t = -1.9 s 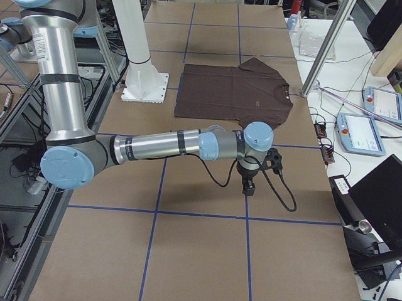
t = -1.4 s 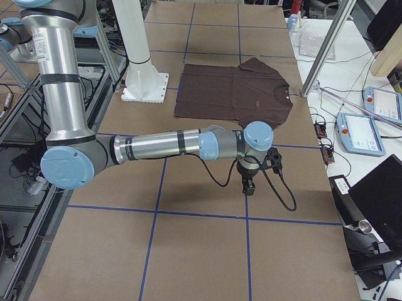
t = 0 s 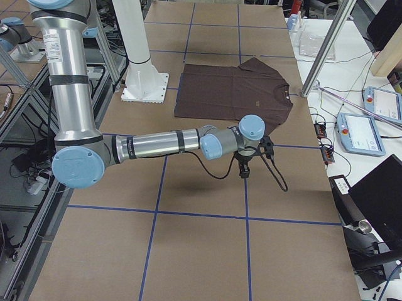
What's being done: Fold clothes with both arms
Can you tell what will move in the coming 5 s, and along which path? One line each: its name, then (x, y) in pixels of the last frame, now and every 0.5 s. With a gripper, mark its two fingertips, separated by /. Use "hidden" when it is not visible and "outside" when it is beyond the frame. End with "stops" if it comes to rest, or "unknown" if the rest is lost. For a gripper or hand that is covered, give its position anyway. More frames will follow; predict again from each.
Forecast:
robot's left gripper: outside outside outside outside outside outside outside outside outside (236, 10)/(234, 13) (251, 34)/(251, 39)
robot's right gripper: (238, 156)/(242, 174) (257, 137)/(255, 152) (265, 128)/(261, 140) (264, 131)/(261, 141) (264, 134)/(261, 142) (262, 138)/(262, 140) (264, 127)/(264, 127) (262, 108)/(262, 108) (264, 98)/(263, 102) (257, 83)/(254, 95) (247, 86)/(242, 101)

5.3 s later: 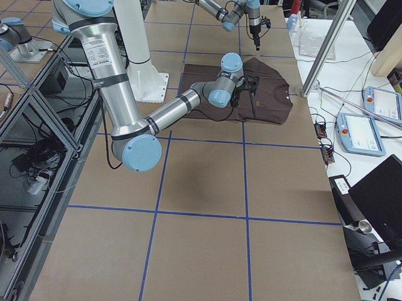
robot's left gripper: (255, 45)/(257, 51) (253, 55)/(255, 60) (252, 57)/(254, 61) (253, 58)/(254, 61) (255, 59)/(255, 59) (255, 68)/(255, 68) (258, 73)/(259, 74) (243, 69)/(246, 72) (237, 68)/(240, 71) stops
robot's right gripper: (241, 89)/(237, 105) (240, 92)/(235, 108) (241, 93)/(236, 108) (241, 94)/(236, 109) (241, 97)/(236, 112) (240, 99)/(235, 114) (237, 98)/(232, 113) (210, 97)/(203, 110) (190, 106)/(182, 117) (184, 109)/(176, 118) (181, 110)/(174, 118)

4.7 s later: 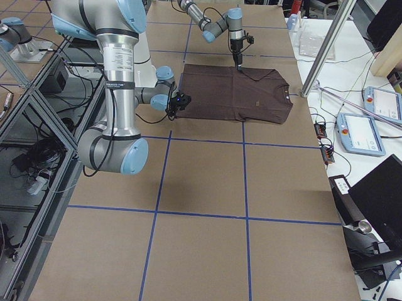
robot's left gripper: (237, 68)/(239, 71) (237, 68)/(239, 71) (236, 68)/(239, 71) (235, 67)/(237, 70) (221, 62)/(224, 64) (197, 62)/(199, 65) (186, 64)/(188, 68) stops
robot's right gripper: (183, 110)/(175, 118) (179, 111)/(173, 118) (178, 113)/(173, 118) (176, 114)/(176, 114) (178, 108)/(178, 108) stops

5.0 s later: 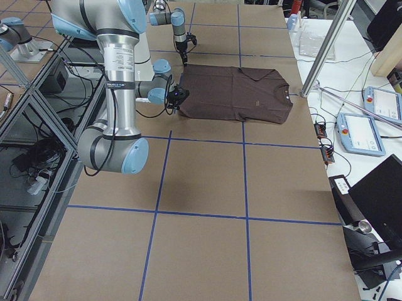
dark brown T-shirt: (234, 93) (231, 93) (229, 92) (227, 91) (235, 91) (242, 92) (248, 92) stops
robot's left gripper: (184, 64)/(186, 67) (185, 65)/(185, 65) (183, 60)/(183, 60) (176, 52)/(176, 52) (202, 55)/(202, 55) (236, 58)/(236, 58) (255, 54)/(255, 54) (262, 58)/(262, 58) (266, 60)/(266, 60) (267, 54)/(268, 57) (266, 50)/(268, 52)
robot's right gripper: (178, 109)/(178, 109) (178, 109)/(178, 109) (176, 106)/(175, 106) (173, 99)/(172, 99) (201, 92)/(200, 93) (233, 100)/(233, 101) (255, 109)/(255, 109) (263, 112)/(263, 112) (265, 113)/(265, 114) (261, 101)/(256, 110) (237, 107)/(231, 116)

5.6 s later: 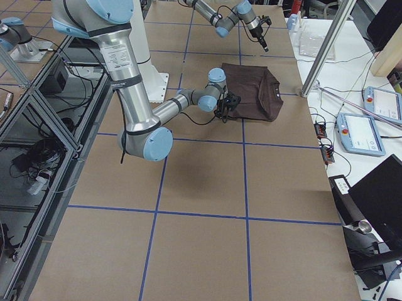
dark brown T-shirt: (250, 92) (246, 94) (241, 96) (230, 98) (209, 102) (203, 103) stops
robot's left gripper: (266, 49)/(267, 52) (266, 49)/(267, 52) (266, 48)/(268, 51) (256, 48)/(258, 49) (234, 48)/(236, 48) (216, 62)/(219, 63) (212, 67)/(214, 69) (211, 69)/(213, 71) (213, 70)/(214, 71) (221, 66)/(221, 66) (257, 64)/(257, 64)
robot's right gripper: (229, 110)/(222, 119) (225, 114)/(224, 115) (205, 104)/(204, 104) (168, 93)/(168, 93) (185, 86)/(178, 96) (208, 85)/(198, 98) (211, 87)/(200, 100) (212, 89)/(201, 102) (213, 88)/(203, 101) (218, 86)/(208, 99) (221, 86)/(211, 99)

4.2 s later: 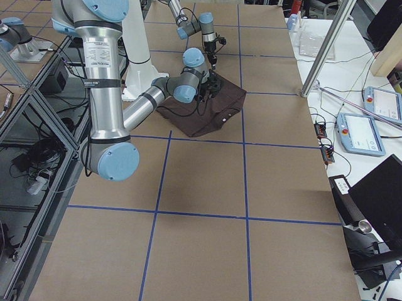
dark brown T-shirt: (203, 103) (203, 103) (203, 103) (203, 103) (203, 103) (203, 103) (203, 103) (204, 103) (210, 100) (221, 97) (234, 92)
robot's left gripper: (214, 70)/(214, 70) (231, 64)/(231, 64) (261, 63)/(261, 63) (239, 60)/(240, 61) (216, 66)/(219, 68) (210, 70)/(212, 72) (210, 70)/(212, 72) (211, 72)/(211, 72) (220, 68)/(220, 68) (254, 68)/(254, 68) (269, 66)/(269, 67)
robot's right gripper: (214, 88)/(204, 101) (219, 86)/(209, 99) (221, 85)/(211, 98) (221, 85)/(211, 98) (221, 85)/(211, 98) (220, 85)/(210, 98) (220, 85)/(210, 98) (220, 86)/(210, 99) (220, 87)/(210, 100) (220, 87)/(211, 100) (220, 83)/(211, 96)

